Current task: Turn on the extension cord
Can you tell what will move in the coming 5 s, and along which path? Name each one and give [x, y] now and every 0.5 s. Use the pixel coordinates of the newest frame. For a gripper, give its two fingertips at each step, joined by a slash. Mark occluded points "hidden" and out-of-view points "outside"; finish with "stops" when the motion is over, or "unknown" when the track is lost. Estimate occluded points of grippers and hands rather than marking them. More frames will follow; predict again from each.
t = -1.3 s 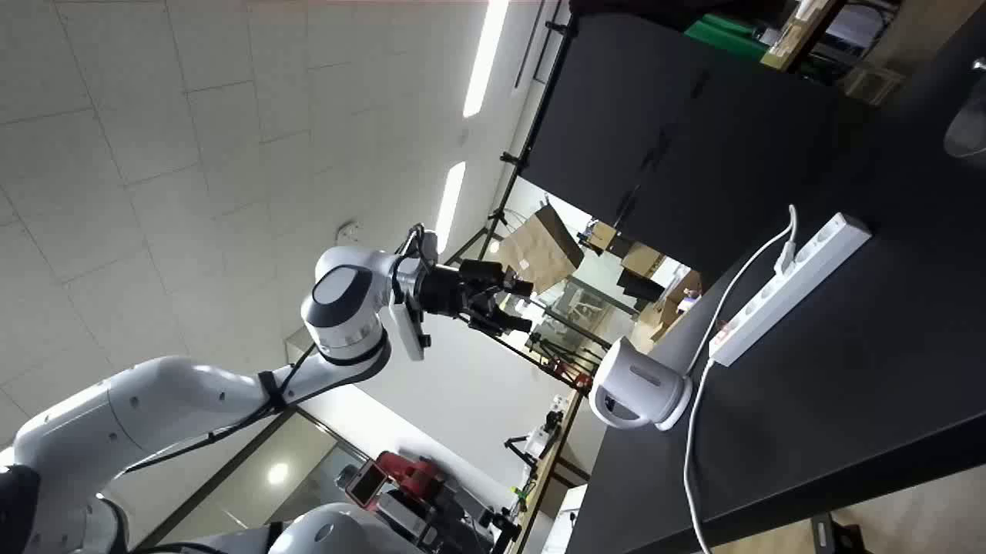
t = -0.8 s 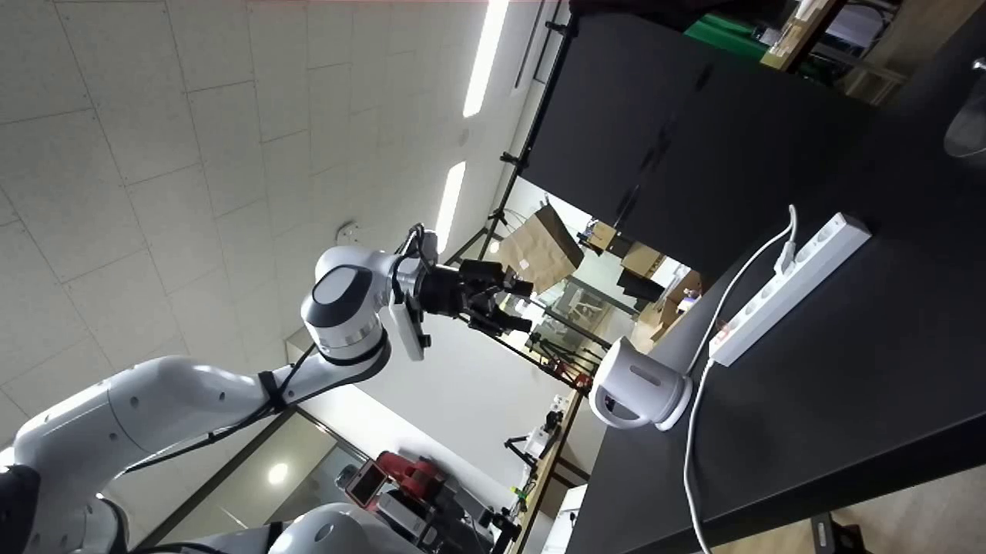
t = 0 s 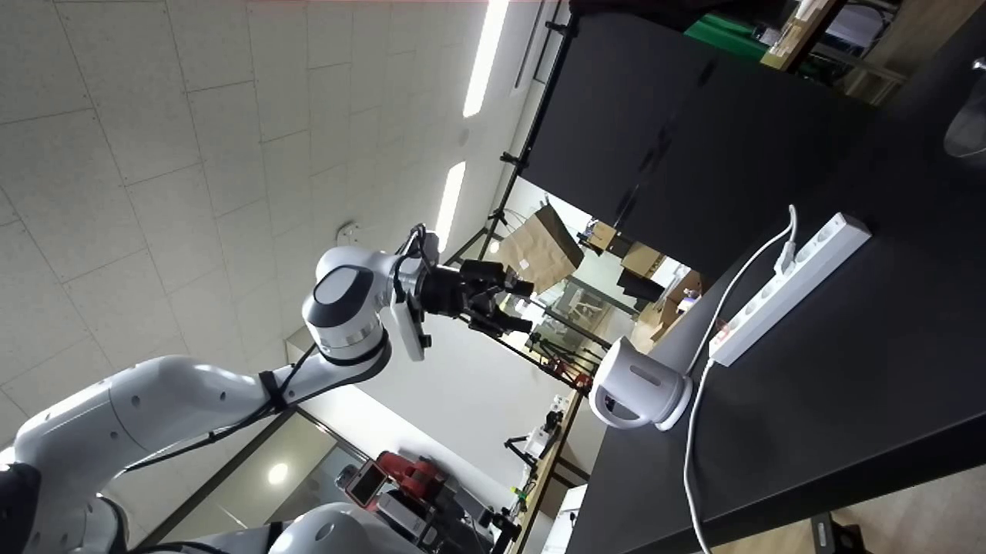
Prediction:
gripper: [532, 290]/[531, 326] [552, 272]/[547, 304] [581, 276]/[576, 287] [600, 276]/[600, 277] [623, 282]/[622, 282] [621, 281]/[621, 281] [626, 286]/[625, 286] [651, 306]/[650, 307] [675, 314]/[675, 314] [693, 315]/[692, 316] [699, 320]/[699, 320]

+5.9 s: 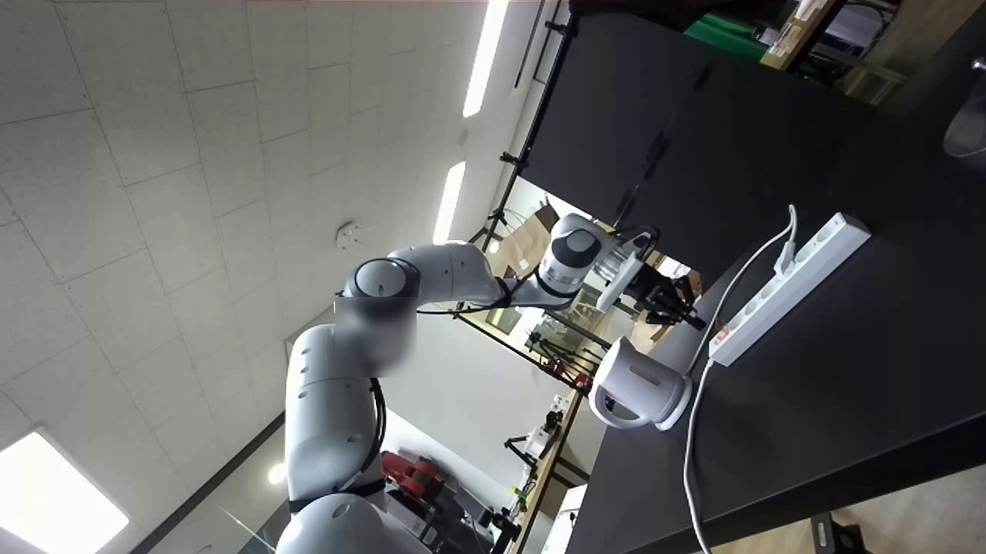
gripper: [704, 328]/[704, 328] [713, 335]/[713, 335] [718, 338]/[718, 338] [718, 338]/[718, 338] [719, 337]/[718, 337] [722, 336]/[722, 336] [724, 338]/[724, 338] [724, 338]/[724, 338] [724, 345]/[724, 345] stops

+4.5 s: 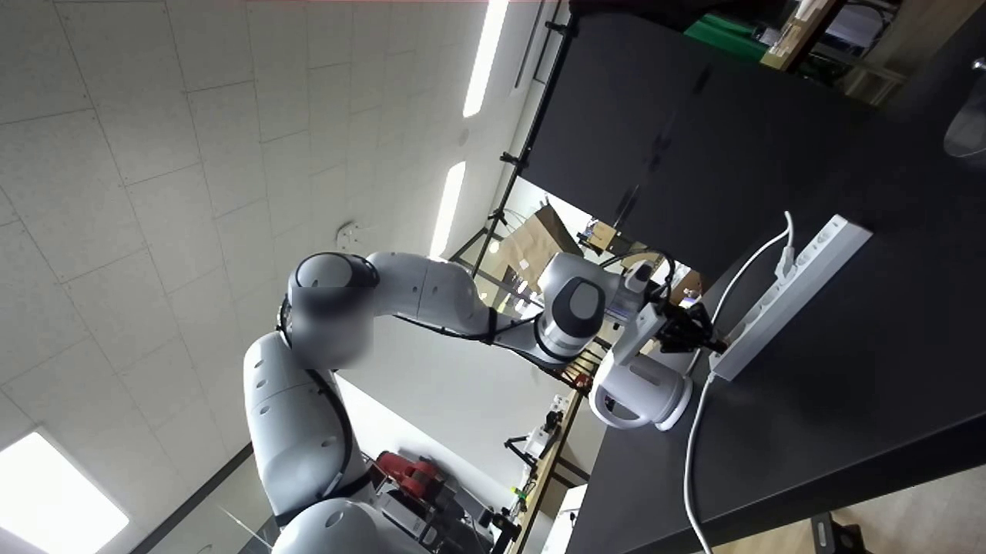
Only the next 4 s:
gripper: [725, 349]/[725, 349] [725, 349]/[724, 350] [724, 352]/[724, 353] [724, 353]/[724, 353] [724, 354]/[724, 354] [719, 358]/[719, 359] [691, 352]/[691, 353] [678, 329]/[671, 338] [678, 315]/[659, 339]

